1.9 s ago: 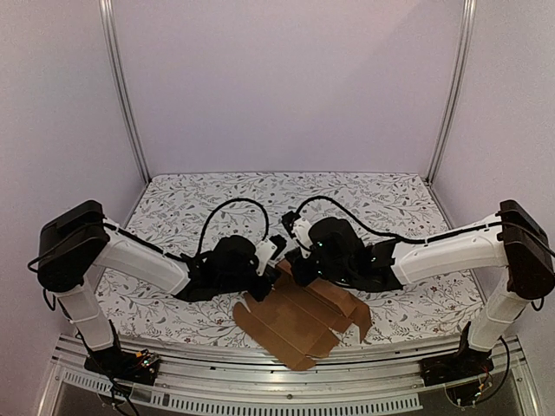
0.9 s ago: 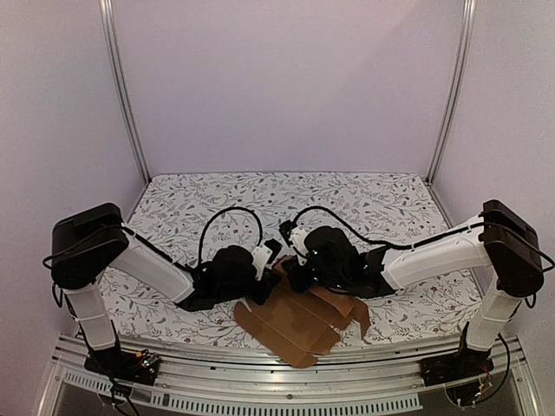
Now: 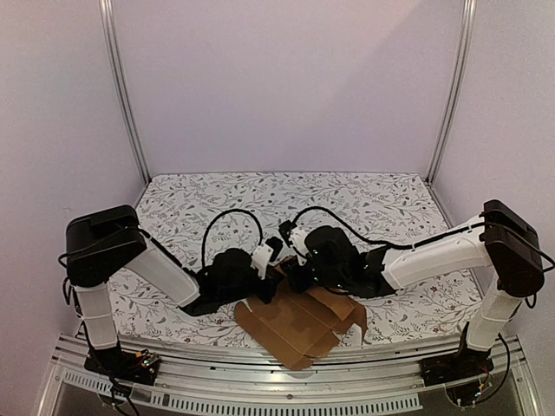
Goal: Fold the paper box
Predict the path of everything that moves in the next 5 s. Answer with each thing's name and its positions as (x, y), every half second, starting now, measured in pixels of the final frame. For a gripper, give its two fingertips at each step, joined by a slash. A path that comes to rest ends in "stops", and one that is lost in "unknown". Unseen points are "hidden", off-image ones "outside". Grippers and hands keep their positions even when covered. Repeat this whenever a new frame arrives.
brown cardboard box: (300, 310) (297, 309) (297, 311) (300, 315) (302, 318) (302, 317) (302, 316) (294, 302) (284, 293) (284, 292) (285, 297)
robot's left gripper: (285, 272)/(285, 272) (282, 269)/(283, 269) (282, 272)/(283, 272) (293, 277)/(293, 277) (292, 278)/(296, 284) (296, 276)/(297, 277) (295, 273)/(296, 274) (274, 264)/(275, 264) (252, 263)/(253, 263) (250, 267)/(251, 268) (253, 273)/(253, 273)
robot's right gripper: (283, 265)/(283, 265) (283, 261)/(284, 261) (288, 264)/(291, 262) (298, 268)/(298, 268) (300, 269)/(300, 269) (300, 269)/(300, 269) (300, 268)/(301, 268) (310, 255)/(322, 249) (335, 256)/(335, 256) (333, 271)/(333, 271) (326, 269)/(326, 269)

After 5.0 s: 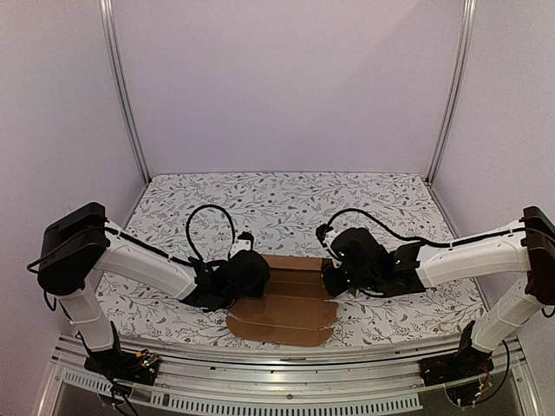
brown cardboard box: (285, 297) (288, 295) (297, 292) (292, 291) (287, 269) (285, 252) (283, 245) (281, 243) (281, 241) (279, 255) (279, 255)
robot's left gripper: (253, 273)/(253, 273) (257, 276)/(257, 276) (269, 277)/(269, 277) (263, 278)/(263, 278) (255, 268)/(255, 268) (261, 256)/(262, 255) (262, 255)/(262, 254) (261, 252)/(262, 251) (259, 248)/(259, 248) (254, 246)/(255, 246) (253, 245)/(254, 245)
robot's right gripper: (325, 269)/(325, 269) (318, 265)/(318, 265) (319, 252)/(319, 252) (324, 244)/(324, 244) (353, 237)/(353, 236) (348, 245)/(348, 245) (324, 235)/(324, 235) (316, 230)/(316, 230) (310, 229)/(310, 229) (309, 242)/(310, 241) (316, 246)/(317, 245)

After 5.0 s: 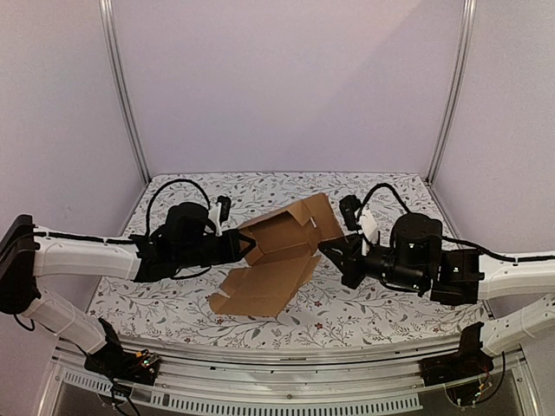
brown cardboard box: (279, 255) (271, 263) (266, 268) (262, 271) (257, 278) (254, 281) (252, 279) (253, 277) (254, 277) (261, 277) (266, 278)
robot's left gripper: (253, 244)/(254, 244) (247, 238)/(247, 238) (241, 236)/(242, 236) (240, 239)/(241, 239) (240, 241)/(240, 241) (236, 241)/(237, 242) (227, 241)/(228, 241) (227, 243)/(227, 243) (225, 247)/(225, 247) (225, 254)/(226, 254) (227, 259)/(228, 259)
robot's right gripper: (319, 246)/(320, 246) (351, 267)/(353, 263) (353, 257)/(358, 248) (327, 272)/(331, 261) (309, 274)/(313, 264) (297, 275)/(301, 265) (289, 274)/(299, 260) (287, 261)/(301, 248) (285, 260)/(301, 249) (289, 254)/(300, 249) (297, 248)/(298, 248)

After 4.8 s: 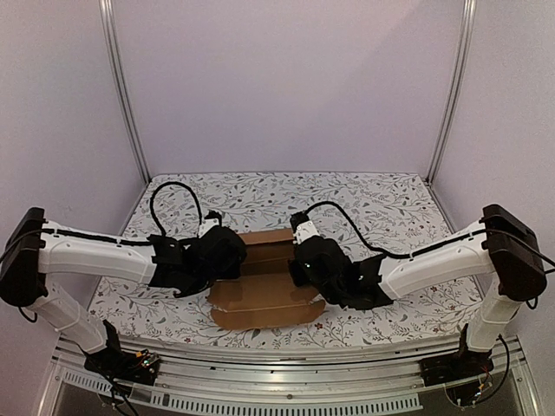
brown cardboard box: (265, 277) (266, 280) (267, 284) (267, 287) (271, 298) (270, 307) (269, 310) (269, 313) stops
robot's left gripper: (227, 257)/(227, 257) (227, 262)/(228, 262) (226, 267)/(241, 266) (212, 267)/(239, 267) (213, 257)/(235, 262) (254, 242)/(254, 242) (273, 245)/(273, 245) (280, 258)/(280, 258) stops
robot's right gripper: (294, 250)/(299, 248) (297, 251)/(298, 251) (296, 250)/(297, 249) (292, 249)/(293, 249) (285, 257)/(286, 257) (278, 264)/(279, 264) (277, 269)/(278, 268) (276, 272)/(278, 271) (273, 275)/(281, 269) (273, 270)/(274, 269) (270, 273)/(278, 267)

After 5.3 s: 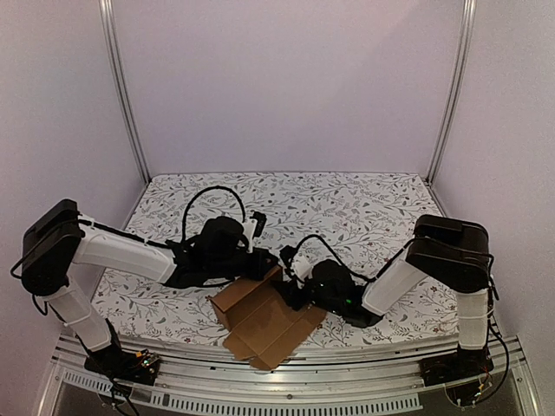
brown cardboard box: (265, 314) (263, 313) (261, 313) (261, 313) (261, 312) (263, 311) (265, 309) (266, 308) (265, 282) (289, 251) (319, 230)
robot's left gripper: (276, 260)/(276, 260) (264, 251)/(264, 251) (243, 252)/(243, 252) (235, 270)/(235, 270) (233, 279)/(233, 279) (238, 279)/(238, 279) (239, 278)/(239, 278) (236, 277)/(236, 277) (209, 250)/(219, 251) (180, 232)/(196, 233) (182, 234)/(199, 235)
robot's right gripper: (273, 281)/(286, 270) (288, 278)/(305, 262) (307, 290)/(327, 277) (313, 305)/(332, 299) (313, 312)/(332, 313) (303, 307)/(316, 312) (306, 311)/(312, 313) (315, 308)/(315, 309) (310, 271)/(310, 271) (326, 227)/(326, 227) (354, 200)/(354, 199)

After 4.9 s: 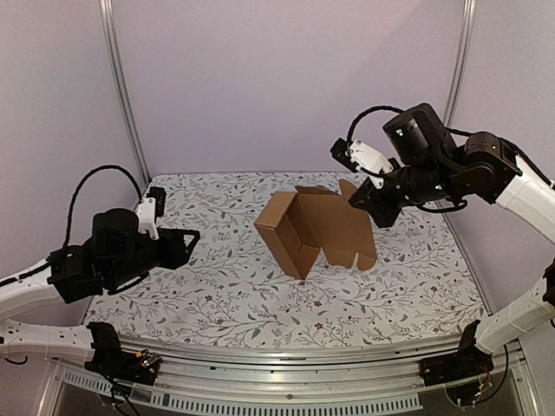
brown cardboard box: (313, 229) (326, 238) (311, 252) (303, 260) (298, 263) (298, 263) (298, 263) (299, 262) (302, 262) (302, 269) (295, 271)
robot's left gripper: (181, 234)/(199, 235) (182, 233)/(199, 235) (182, 236)/(199, 238) (183, 240)/(200, 242) (194, 248)/(213, 252) (228, 272)/(246, 280) (245, 271)/(258, 278) (254, 273)/(262, 278) (260, 274)/(261, 274) (257, 275)/(257, 275) (248, 273)/(248, 273)
robot's right gripper: (351, 202)/(352, 202) (342, 204)/(342, 204) (303, 222)/(304, 220) (299, 234)/(299, 219) (332, 224)/(335, 201) (373, 220)/(386, 205) (367, 220)/(381, 211) (364, 222)/(378, 214) (364, 225)/(377, 217) (356, 236)/(368, 226) (356, 249)/(366, 238)

